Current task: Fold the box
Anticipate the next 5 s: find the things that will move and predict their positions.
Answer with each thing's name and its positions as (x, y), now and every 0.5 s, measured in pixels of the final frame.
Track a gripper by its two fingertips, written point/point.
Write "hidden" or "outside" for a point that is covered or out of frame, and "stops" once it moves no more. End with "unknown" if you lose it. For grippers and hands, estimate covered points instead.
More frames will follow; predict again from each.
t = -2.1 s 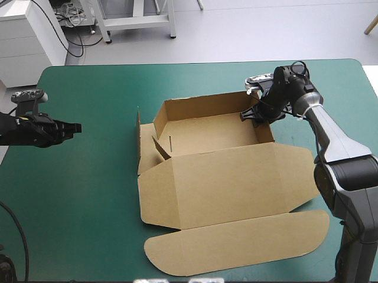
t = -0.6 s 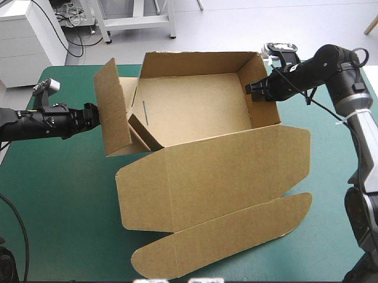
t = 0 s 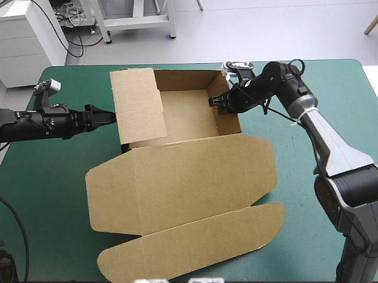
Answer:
brown cardboard box: (181, 176) (169, 181) (156, 186) (154, 191) (159, 195) (159, 195) (159, 193) (165, 190) (172, 188) (189, 191) (203, 200)
left gripper: (116, 116)/(116, 119) (113, 121)/(113, 124) (109, 126)/(109, 129) (108, 135)/(107, 138) (108, 147)/(105, 150) (105, 153)/(102, 155) (102, 154)/(98, 156) (107, 149)/(104, 151) (112, 145)/(109, 146) (136, 141)/(133, 141) (158, 149)/(154, 149)
right gripper: (219, 113)/(223, 111) (204, 118)/(208, 117) (189, 123)/(192, 122) (183, 129)/(187, 128) (185, 134)/(189, 133) (184, 133)/(188, 132) (185, 130)/(188, 129) (194, 128)/(198, 127) (204, 126)/(208, 125) (228, 131)/(232, 131) (246, 147)/(251, 147)

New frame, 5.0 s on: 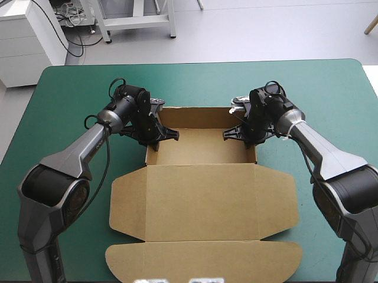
brown cardboard box: (204, 200) (205, 200) (205, 200) (206, 200) (206, 200) (206, 200) (207, 200) (233, 194) (315, 168) (321, 171) (328, 174)
left gripper: (158, 149)/(155, 149) (176, 146)/(155, 142) (163, 113)/(145, 111) (140, 105)/(124, 101) (110, 151)/(96, 140) (103, 222)/(93, 199) (100, 258)/(92, 226) stops
right gripper: (247, 148)/(251, 147) (245, 142)/(261, 140) (253, 124)/(263, 123) (257, 117)/(264, 117) (255, 130)/(263, 129) (250, 142)/(263, 140) (253, 147)/(258, 146) (274, 136)/(278, 135) (377, 129)/(377, 130) (377, 135)/(377, 138) (377, 141)/(377, 146)

